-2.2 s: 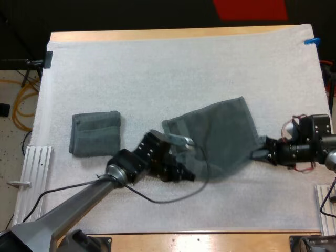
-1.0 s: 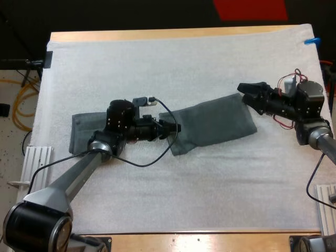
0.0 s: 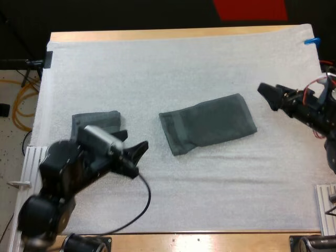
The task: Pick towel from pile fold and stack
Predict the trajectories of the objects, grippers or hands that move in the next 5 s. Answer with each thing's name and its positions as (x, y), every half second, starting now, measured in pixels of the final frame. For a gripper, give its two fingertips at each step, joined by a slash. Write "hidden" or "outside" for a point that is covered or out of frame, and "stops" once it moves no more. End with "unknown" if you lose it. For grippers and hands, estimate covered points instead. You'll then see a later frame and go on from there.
dark gray towel: (208, 124) (208, 124) (208, 124) (208, 124) (208, 124) (208, 125) (212, 126) (221, 128) (233, 129) (223, 129) (220, 130)
robot's left gripper: (129, 135)/(147, 143) (117, 157)/(135, 164) (116, 159)/(135, 165) (119, 161)/(137, 167) (120, 161)/(137, 167) (120, 162)/(137, 168) (122, 163)/(139, 169) (123, 167)/(139, 173) (122, 171)/(139, 177) (125, 173)/(141, 179) (125, 173)/(141, 179)
robot's right gripper: (260, 90)/(278, 84) (281, 108)/(308, 103) (264, 98)/(286, 95) (248, 109)/(266, 108) (242, 111)/(257, 110) (237, 116)/(249, 117) (242, 122)/(243, 122) (273, 121)/(273, 121) (260, 120)/(260, 120) (221, 129)/(221, 129) (214, 127)/(214, 127)

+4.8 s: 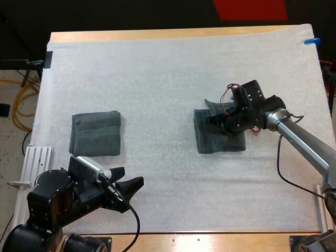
dark gray towel: (220, 129) (219, 130) (218, 131) (218, 131) (218, 131) (218, 131) (218, 131) (218, 131) (219, 131) (222, 131) (181, 127)
robot's left gripper: (125, 173)/(141, 179) (125, 173)/(141, 179) (125, 173)/(141, 179) (117, 168)/(135, 173) (129, 142)/(147, 144) (154, 126)/(172, 122) (187, 126)/(206, 119) (198, 139)/(218, 130) (211, 142)/(231, 134) (220, 138)/(222, 137) (189, 122)/(190, 123)
robot's right gripper: (215, 127)/(215, 126) (204, 130)/(212, 127) (202, 130)/(215, 125) (207, 144)/(219, 137) (232, 128)/(249, 111) (255, 138)/(276, 120) stops

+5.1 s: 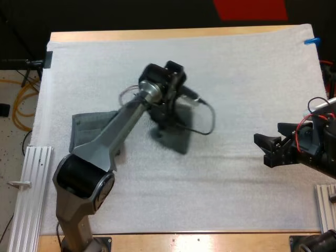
dark gray towel: (171, 125) (142, 125) (114, 124) (102, 124) stops
robot's left gripper: (171, 123)/(172, 123) (123, 117)/(124, 117) (102, 114)/(102, 114) (94, 114)/(96, 114) (80, 111)/(89, 113) (101, 121)/(109, 121) (98, 138)/(106, 138) (81, 104)/(91, 104) (92, 108)/(103, 110) (56, 96)/(67, 97) (53, 141)/(64, 139)
robot's right gripper: (255, 138)/(277, 121) (255, 138)/(277, 121) (255, 138)/(277, 121) (255, 138)/(277, 121) (255, 138)/(277, 121) (255, 138)/(277, 121) (255, 138)/(277, 121) (256, 137)/(278, 121) (261, 124)/(284, 111) (310, 113)/outside (321, 126)/outside

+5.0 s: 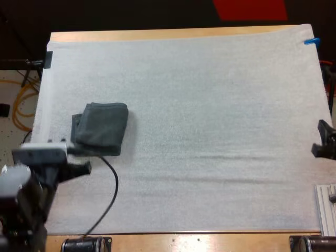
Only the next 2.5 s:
robot's left gripper: (53, 141)/(64, 139) (51, 187)/(63, 186) (67, 217)/(77, 216) (61, 184)/(72, 183) (69, 175)/(79, 174) (69, 175)/(79, 174)
robot's right gripper: (321, 126)/outside (321, 157)/outside (313, 177)/outside (310, 170)/outside (306, 176)/(335, 169) (306, 176)/(335, 169)

